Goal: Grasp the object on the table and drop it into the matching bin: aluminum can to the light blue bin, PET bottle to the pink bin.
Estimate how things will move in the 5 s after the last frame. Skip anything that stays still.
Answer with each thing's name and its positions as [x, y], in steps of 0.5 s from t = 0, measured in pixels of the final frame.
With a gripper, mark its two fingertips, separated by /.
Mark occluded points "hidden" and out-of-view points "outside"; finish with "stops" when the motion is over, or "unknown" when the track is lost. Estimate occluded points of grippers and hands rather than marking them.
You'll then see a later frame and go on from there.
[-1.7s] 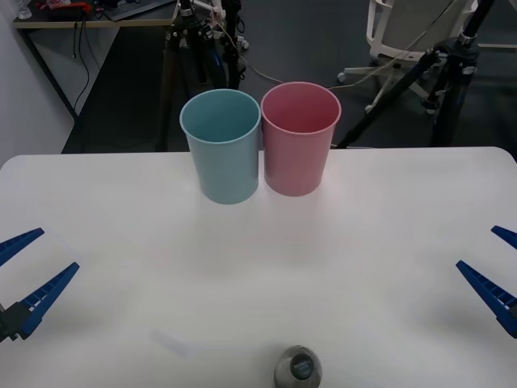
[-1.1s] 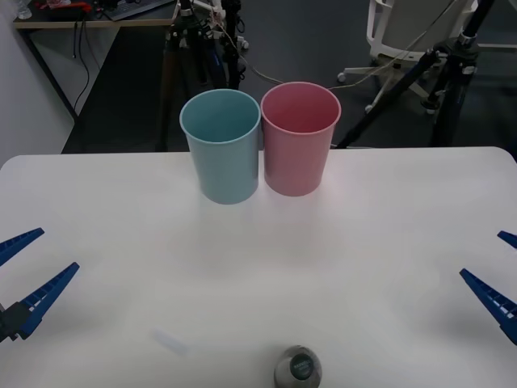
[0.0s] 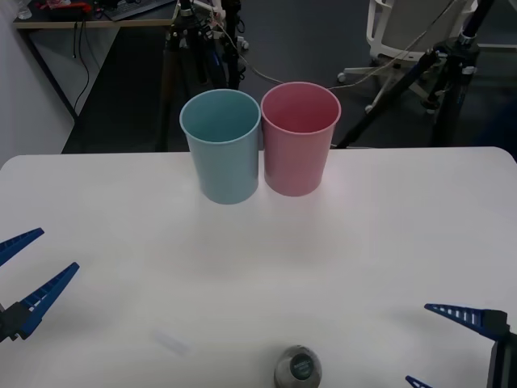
PET bottle with dark cap: [297, 370] [297, 370] [297, 370] [297, 370] [297, 370] [297, 370] [302, 369] [331, 351] [391, 311] [438, 281] [455, 226]
robot's right gripper: [413, 376]/[430, 310] outside/[392, 333] outside/[353, 352] outside/[315, 351] outside/[284, 345] outside/[283, 344] [279, 377]/[283, 358] [309, 356]/[314, 338] [371, 307]/[379, 293] [418, 276]/[427, 265] [434, 220]/[446, 209]

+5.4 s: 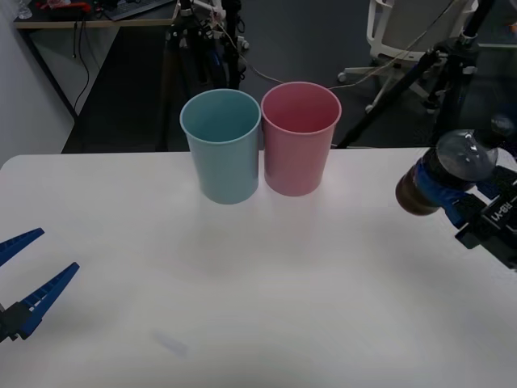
PET bottle with dark cap: [448, 170] [420, 111] [392, 52] [352, 40] [332, 43] [323, 48] [311, 80] [291, 140] [297, 150] stops
robot's right gripper: [424, 162]/[437, 152] [407, 96]/[421, 87] [369, 51]/[382, 43] [332, 38]/[345, 31] [315, 40]/[327, 35] [306, 45]/[319, 40] [294, 50]/[327, 35] [283, 47]/[330, 28] [285, 55]/[332, 33] [319, 94]/[366, 63] [358, 143]/[400, 111]

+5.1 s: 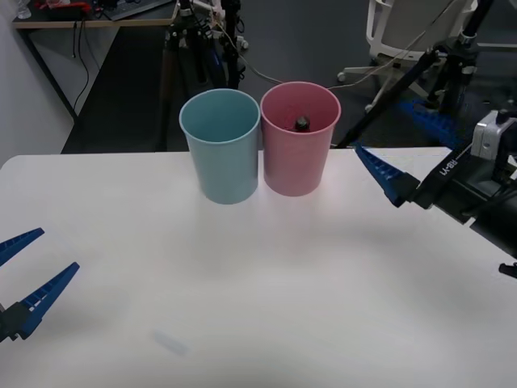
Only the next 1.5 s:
robot's right gripper: [362, 151]/[404, 118] [388, 207]/[427, 167] [400, 251]/[438, 207] [393, 267]/[428, 221]

